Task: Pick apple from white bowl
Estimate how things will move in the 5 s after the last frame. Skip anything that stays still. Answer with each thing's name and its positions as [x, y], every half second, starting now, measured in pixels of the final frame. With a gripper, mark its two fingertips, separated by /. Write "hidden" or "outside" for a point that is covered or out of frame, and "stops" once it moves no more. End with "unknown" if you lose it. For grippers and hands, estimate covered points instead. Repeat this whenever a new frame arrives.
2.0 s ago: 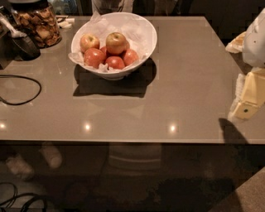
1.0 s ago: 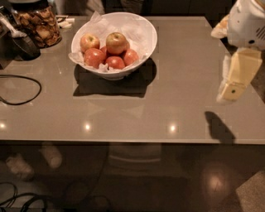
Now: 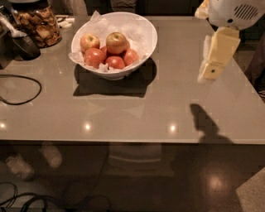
robot gripper with yellow fingers: [203, 82]/[197, 15] [188, 65]/[183, 4] [178, 53]/[175, 0] [166, 45]/[163, 0] [153, 38]/[151, 0] [142, 33]/[140, 0] [131, 31]/[130, 0] [128, 35]/[125, 1] [124, 38]/[121, 2] [121, 45]/[119, 9] [120, 50]/[118, 14]

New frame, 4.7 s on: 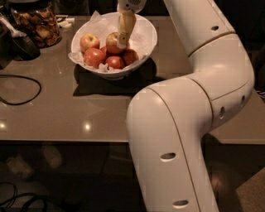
yellow-red apple: [116, 43] [116, 43] [116, 43] [116, 43] [116, 43] [116, 43] [116, 43] [116, 43] [116, 43] [114, 38] [113, 31]
robot gripper with yellow fingers: [121, 47]/[118, 11] [120, 51]/[118, 15] [119, 54]/[117, 20] [119, 57]/[116, 23] [120, 59]/[118, 25] [121, 59]/[118, 28] [120, 56]/[117, 34] [119, 54]/[116, 36] [119, 54]/[116, 36] [117, 49]/[114, 31] [117, 42]/[114, 24]

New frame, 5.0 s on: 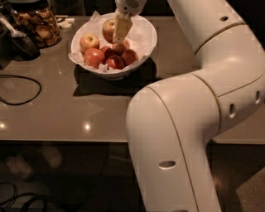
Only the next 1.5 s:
yellow-red apple: [113, 31] [112, 27] [108, 20] [104, 12]
robot gripper with yellow fingers: [117, 42]/[114, 24] [116, 39]/[113, 20] [114, 33]/[110, 13] [110, 26]/[106, 5]

